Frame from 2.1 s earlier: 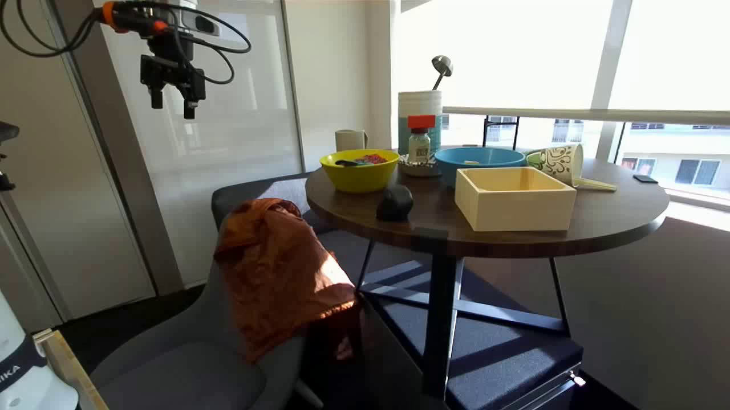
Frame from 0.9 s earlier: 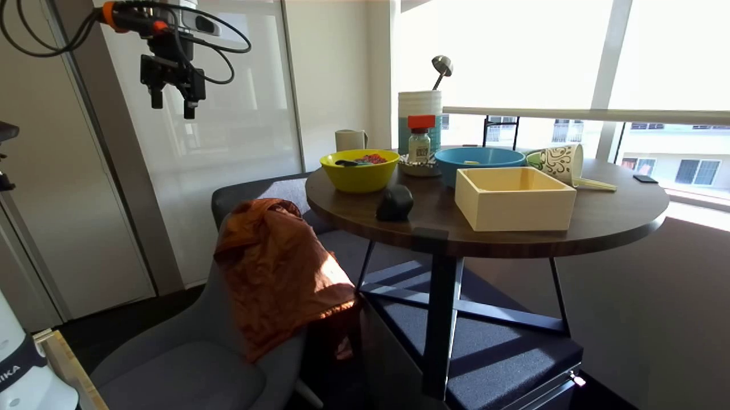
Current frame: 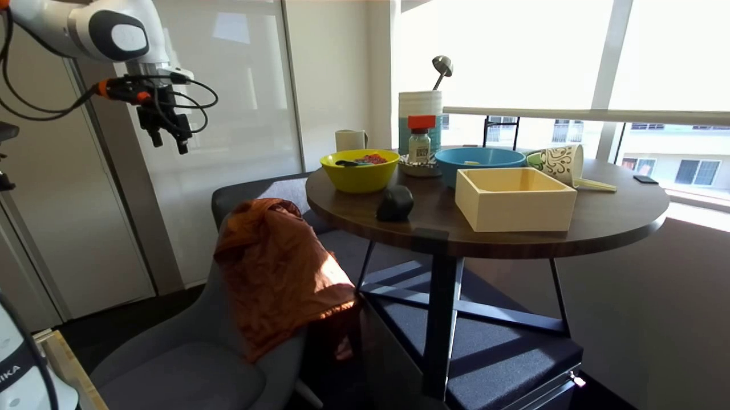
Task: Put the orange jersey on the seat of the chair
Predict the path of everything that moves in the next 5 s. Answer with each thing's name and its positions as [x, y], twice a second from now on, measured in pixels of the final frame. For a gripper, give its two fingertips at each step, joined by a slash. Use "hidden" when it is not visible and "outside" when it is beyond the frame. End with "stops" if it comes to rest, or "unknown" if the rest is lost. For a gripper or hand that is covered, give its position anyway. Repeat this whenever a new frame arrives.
gripper: [184, 152]/[161, 146] [217, 173]/[194, 173] [221, 177]/[197, 176] [223, 181]/[199, 179] [253, 201]/[231, 197] [275, 203]/[255, 198] [274, 210]/[255, 202] [281, 208]/[265, 194] [275, 207]/[260, 192] [272, 213]/[262, 203] [270, 213]/[263, 206]

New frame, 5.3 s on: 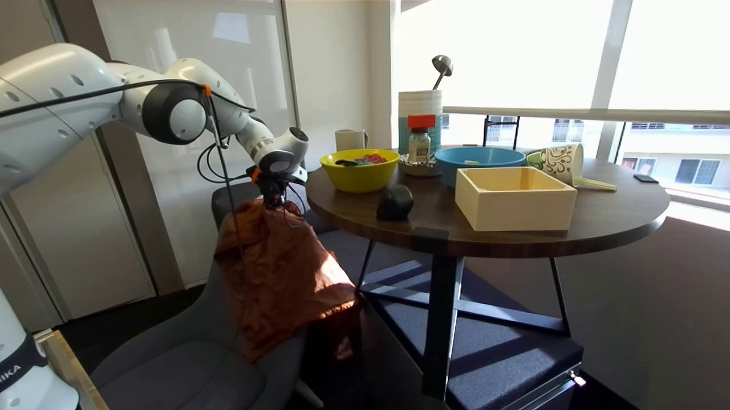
orange quilted jacket: [285, 276] [285, 274] [290, 270] [285, 261] [279, 253] [274, 245] [263, 232] [238, 201] [213, 170] [202, 151] [181, 151]
gripper: [267, 209]/[265, 206] [265, 198]/[265, 197] [269, 160]/[269, 160] [273, 134]/[272, 134] [256, 123]/[256, 123] [224, 100]/[223, 100] [220, 104]/[220, 103] [204, 52]/[203, 52] outside outside outside

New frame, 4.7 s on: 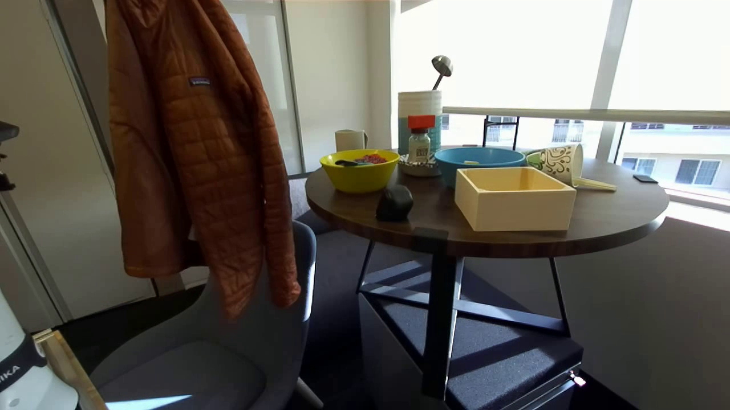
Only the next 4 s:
orange quilted jacket: [198, 143] [166, 158] [159, 196] [146, 214] [119, 236] [125, 290] [154, 303] [171, 323] [198, 341]
gripper: outside outside outside [63, 16]/[61, 16] [66, 34]/[64, 33] [71, 114]/[70, 114] [131, 156]/[130, 157] [161, 197]/[160, 197] [167, 192]/[148, 190]

